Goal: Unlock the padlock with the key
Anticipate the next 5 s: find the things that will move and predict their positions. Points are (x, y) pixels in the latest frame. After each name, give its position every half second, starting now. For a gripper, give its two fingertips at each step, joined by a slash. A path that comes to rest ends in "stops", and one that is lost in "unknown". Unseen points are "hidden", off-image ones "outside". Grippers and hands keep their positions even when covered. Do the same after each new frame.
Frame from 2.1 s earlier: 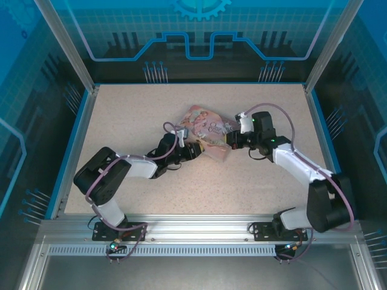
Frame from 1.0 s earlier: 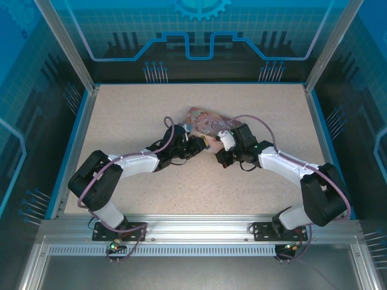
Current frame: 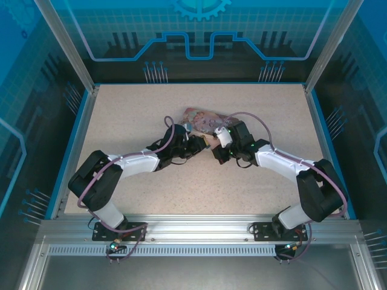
small blue padlock: (207, 145) (207, 145) (206, 144) (204, 145) (202, 152) stops
small metal key: (211, 149) (210, 150) (210, 149) (208, 151) (207, 158) (206, 158) (207, 158) (207, 159) (206, 159) (205, 159) hidden
robot's left gripper: (205, 146)/(206, 145) (205, 146)/(206, 145) (204, 145)/(206, 143) (201, 147)/(208, 141) (191, 150)/(201, 142) (192, 156)/(199, 149) (197, 156)/(201, 150) (201, 157)/(203, 153) (202, 155)/(203, 154) (201, 154)/(201, 153) (200, 153)/(200, 153)
robot's right gripper: (214, 152)/(214, 152) (213, 151)/(213, 151) (210, 148)/(210, 148) (208, 150)/(208, 150) (207, 157)/(207, 157) (207, 159)/(207, 159) (207, 159)/(207, 159) (206, 158)/(206, 158) (205, 157)/(210, 158) (212, 152)/(221, 143) (208, 161)/(211, 150)

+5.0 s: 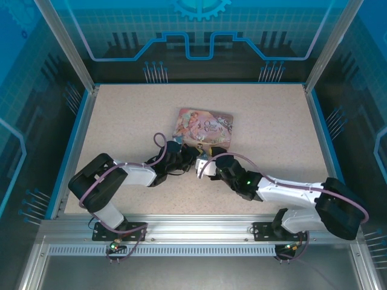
small blue padlock: (203, 152) (203, 152) (203, 151) (203, 151) (202, 151) (201, 150) (201, 149) (201, 152) (195, 151) (189, 150) (186, 149)
small metal key: hidden hidden hidden hidden hidden hidden (204, 155) (203, 157) (196, 156) (188, 155) (185, 155)
robot's left gripper: (200, 153)/(200, 153) (201, 151)/(201, 151) (201, 152)/(201, 151) (201, 152)/(201, 152) (201, 152)/(201, 151) (201, 151)/(201, 151) (204, 150)/(204, 149) (200, 153)/(200, 153) (190, 151)/(190, 151) (182, 157)/(186, 152) (154, 127)/(165, 116)
robot's right gripper: (208, 161)/(211, 150) (207, 162)/(208, 153) (207, 158)/(209, 150) (207, 157)/(208, 151) (206, 154)/(207, 152) (207, 153)/(207, 153) (210, 153)/(210, 153) (213, 160)/(221, 153) (219, 144)/(230, 139) (216, 138)/(229, 134) (218, 134)/(236, 133)

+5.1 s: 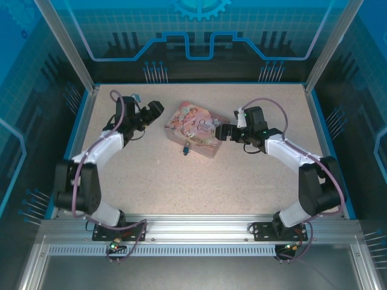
pink illustrated tin box: (198, 129) (198, 128) (200, 128) (203, 130) (203, 130) (202, 129) (201, 128) (200, 127) (202, 127) (204, 128) (207, 128)
small blue padlock: (186, 149) (191, 149) (199, 148) (207, 148) (206, 148) (206, 148) (205, 147) (204, 147) (211, 147) (215, 147) (218, 146)
small metal key: (185, 155) (190, 154) (198, 153) (209, 153) (209, 153) hidden hidden (205, 155) (212, 154) (215, 154) (218, 153)
robot's left gripper: (150, 119)/(162, 108) (169, 121)/(178, 114) (173, 130)/(183, 124) (169, 124)/(179, 118) (177, 119)/(187, 115) (170, 121)/(182, 116) (171, 124)/(182, 119) (171, 124)/(182, 118) (175, 129)/(186, 124) (182, 134)/(194, 129) (199, 129)/(211, 125)
robot's right gripper: (217, 133)/(234, 134) (209, 129)/(225, 133) (209, 118)/(225, 120) (232, 107)/(248, 108) (211, 162)/(219, 158) (204, 154)/(212, 148) (202, 152)/(207, 148) (204, 151)/(205, 150) (211, 149)/(212, 149) (219, 148)/(219, 148) (221, 148)/(221, 148)

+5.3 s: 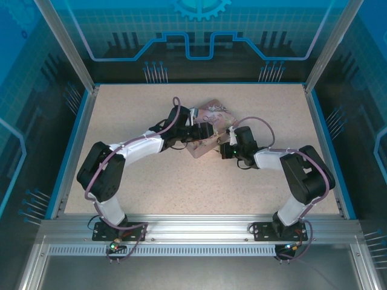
pink illustrated tin box: (209, 128) (210, 127) (211, 127) (210, 126) (209, 124) (207, 123) (204, 123) (195, 121) stops
small blue padlock: (220, 146) (224, 144) (227, 141) (227, 137) (226, 132) (229, 125) (235, 127) (237, 147) (229, 158) (221, 169) (221, 168)
small metal key: (219, 153) (222, 151) (225, 149) (224, 146) (224, 141) (226, 135) (232, 137) (237, 157) (231, 166) (226, 175) (226, 175)
robot's left gripper: (200, 135)/(212, 132) (203, 137)/(215, 134) (206, 137)/(218, 134) (208, 137)/(220, 134) (209, 136)/(221, 135) (209, 137)/(221, 135) (206, 136)/(219, 134) (181, 127)/(194, 122) (160, 119)/(176, 115) (150, 128)/(166, 122) (123, 133)/(143, 126)
robot's right gripper: (222, 148)/(222, 148) (226, 146)/(226, 146) (228, 143)/(228, 143) (229, 140)/(229, 140) (228, 135)/(228, 135) (232, 122)/(232, 122) (241, 122)/(241, 122) (240, 149)/(240, 149) (221, 173)/(221, 173) (220, 167)/(227, 168) (244, 137)/(263, 139)

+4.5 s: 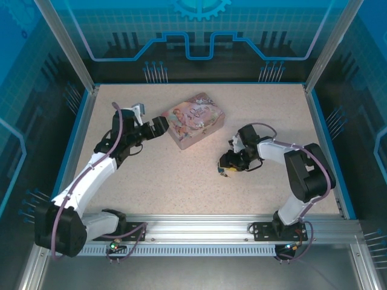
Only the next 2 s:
robot's left gripper: (150, 128)/(166, 122) (123, 133)/(143, 126) (112, 151)/(134, 146) (121, 144)/(142, 143) (129, 141)/(148, 142)
robot's right gripper: (220, 166)/(227, 168) (244, 137)/(264, 139) (264, 144)/(285, 147) (253, 140)/(273, 139) (250, 134)/(270, 131)

